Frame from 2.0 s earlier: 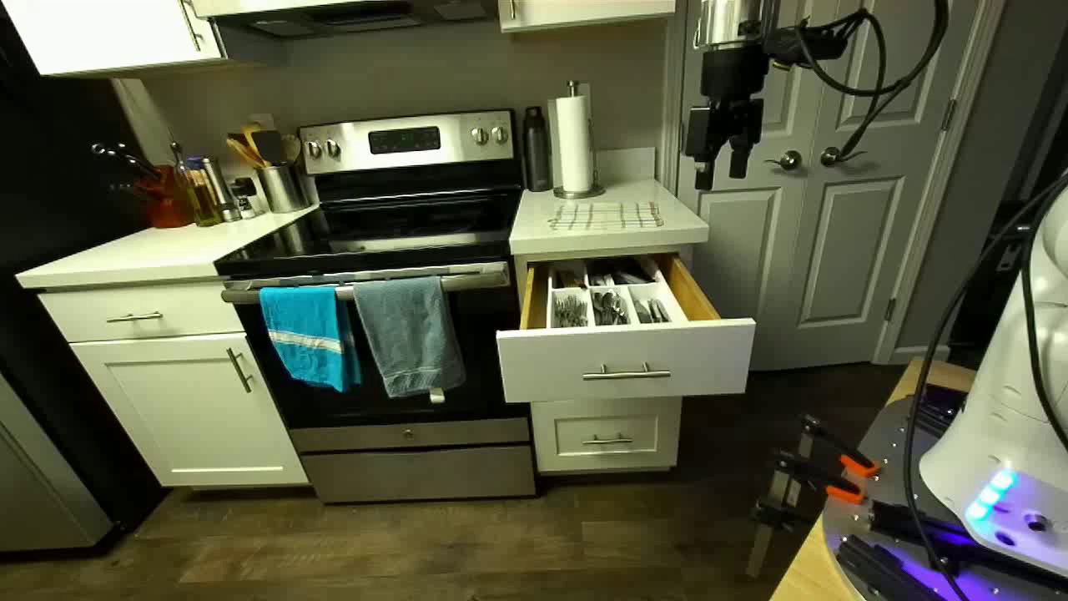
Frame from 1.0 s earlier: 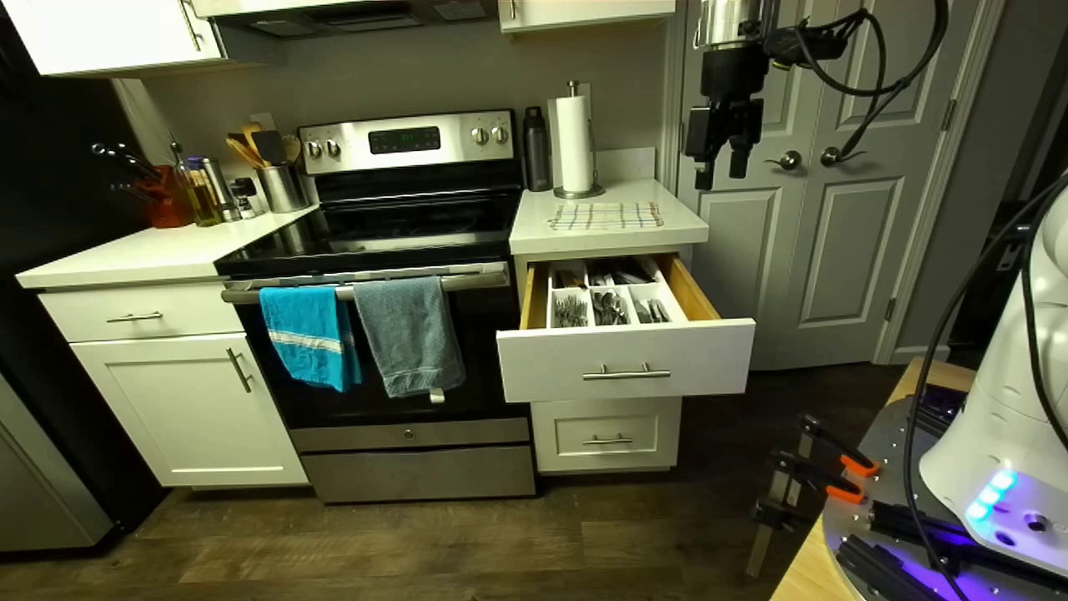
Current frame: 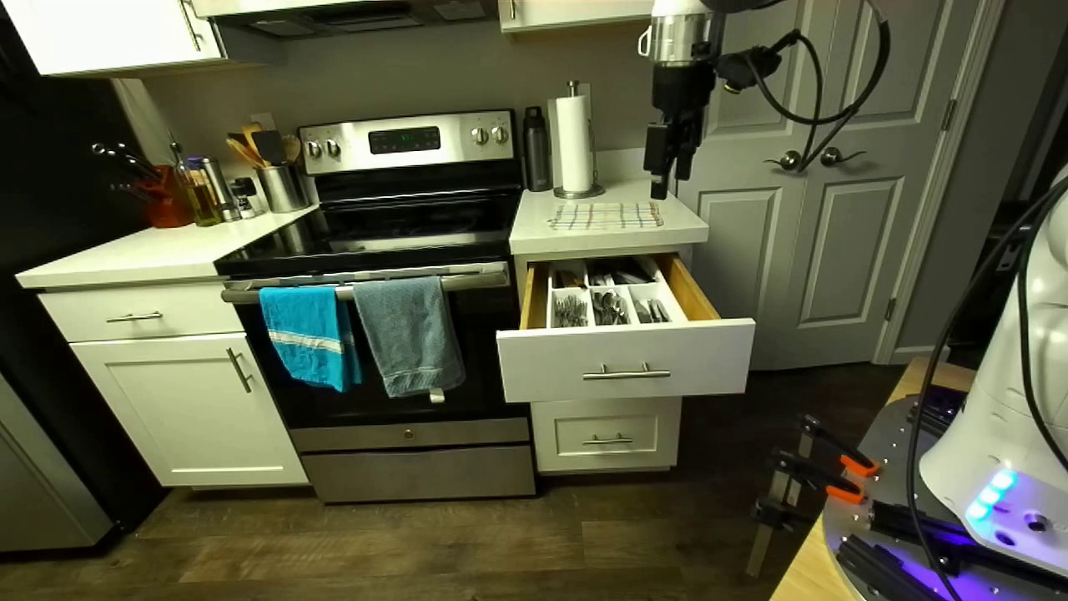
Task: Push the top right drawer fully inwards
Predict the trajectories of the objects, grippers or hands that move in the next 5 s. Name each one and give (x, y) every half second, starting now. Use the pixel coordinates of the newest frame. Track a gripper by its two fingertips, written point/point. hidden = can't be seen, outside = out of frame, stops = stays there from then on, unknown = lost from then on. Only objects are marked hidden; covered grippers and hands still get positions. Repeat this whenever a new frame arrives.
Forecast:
white cutlery drawer: (619, 332) (619, 332) (619, 332) (619, 332) (619, 332) (619, 332) (619, 332) (618, 326) (616, 320) (614, 311) (612, 302)
gripper: (684, 179)/(661, 197) (626, 208)/(612, 228) (603, 254)/(600, 273) (604, 262)/(603, 280) (602, 265)/(601, 283) (563, 324)/(562, 344) (523, 356)/(518, 370) (518, 348)/(516, 365) (522, 326)/(520, 346) (530, 317)/(527, 336) (539, 286)/(535, 304)

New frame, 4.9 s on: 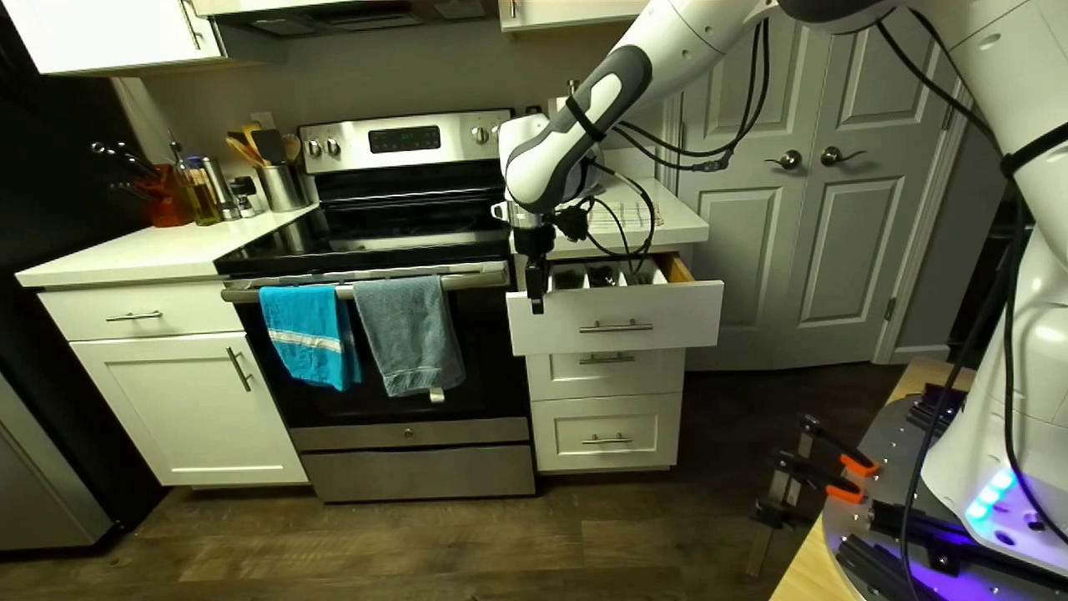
white cutlery drawer: (612, 304) (611, 296) (609, 288) (607, 282) stops
gripper: (543, 293)/(539, 313) (497, 298)/(493, 312) (488, 311)/(482, 323) (514, 313)/(508, 325) (541, 308)/(535, 325) (555, 303)/(548, 320) (566, 285)/(556, 301) (570, 289)/(560, 305) (570, 285)/(559, 301) (571, 280)/(559, 297) (569, 276)/(557, 297)

